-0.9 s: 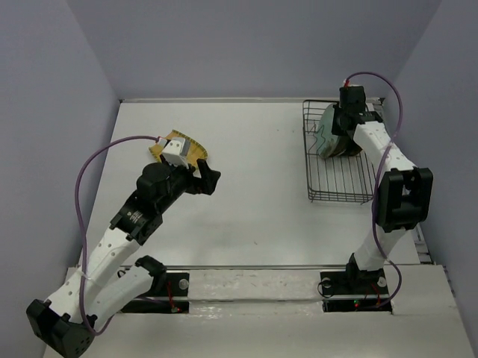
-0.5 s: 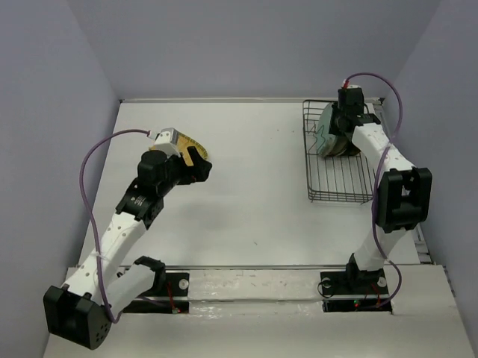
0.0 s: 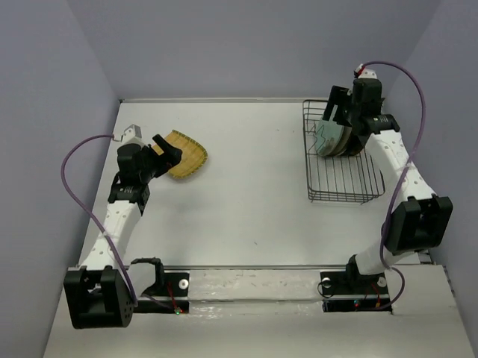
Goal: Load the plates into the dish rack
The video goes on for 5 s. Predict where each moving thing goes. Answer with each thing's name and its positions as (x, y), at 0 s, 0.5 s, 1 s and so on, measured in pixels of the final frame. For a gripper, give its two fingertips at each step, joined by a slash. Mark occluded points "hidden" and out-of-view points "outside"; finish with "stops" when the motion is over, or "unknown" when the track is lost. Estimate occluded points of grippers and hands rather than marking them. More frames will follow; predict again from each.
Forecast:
yellow woven bamboo plate: (181, 154) (181, 154) (181, 154) (181, 154) (183, 152) (211, 170) (218, 169) (228, 174) (244, 188) (245, 187) (253, 155)
robot's left gripper: (161, 162)/(179, 150) (155, 173)/(169, 158) (144, 163)/(158, 148) (154, 160)/(165, 149) (162, 152)/(162, 152) (189, 170)/(189, 170) (195, 169)/(195, 169) (207, 163)/(207, 163) (227, 170)/(228, 170) (229, 168)/(229, 168) (209, 154)/(225, 161)
robot's right gripper: (326, 111)/(348, 116) (292, 139)/(311, 139) (282, 165)/(297, 164) (263, 176)/(277, 174) (243, 182)/(257, 180) (229, 173)/(244, 176) (229, 178)/(243, 178) (248, 163)/(267, 152) (251, 175)/(264, 164) (257, 180)/(257, 180) (267, 152)/(267, 152)

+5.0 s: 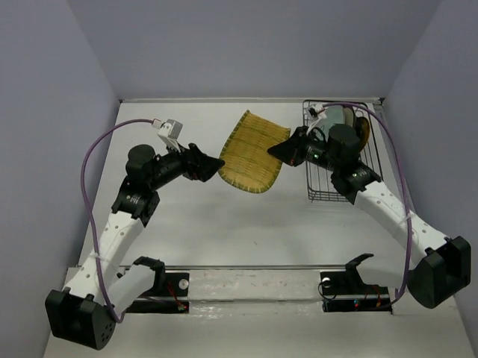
yellow woven bamboo plate: (253, 152) (291, 119) (309, 113) hidden hidden hidden (323, 118) (323, 118) (321, 121) (318, 125) (318, 125)
robot's left gripper: (207, 155)/(224, 161) (201, 162)/(222, 170) (203, 165)/(224, 176) (205, 167)/(226, 178) (205, 167)/(226, 178) (205, 167)/(226, 178) (206, 167)/(227, 178) (206, 167)/(227, 178) (206, 167)/(227, 178) (205, 167)/(227, 177) (200, 166)/(222, 175)
robot's right gripper: (268, 149)/(268, 149) (308, 120)/(309, 120) (327, 118)/(328, 118) (337, 114)/(338, 114) (338, 113)/(339, 113) (333, 117)/(334, 117) (331, 123)/(331, 124) (330, 126)/(330, 126) (318, 134)/(326, 137) (311, 135)/(329, 141) (326, 115)/(352, 125)

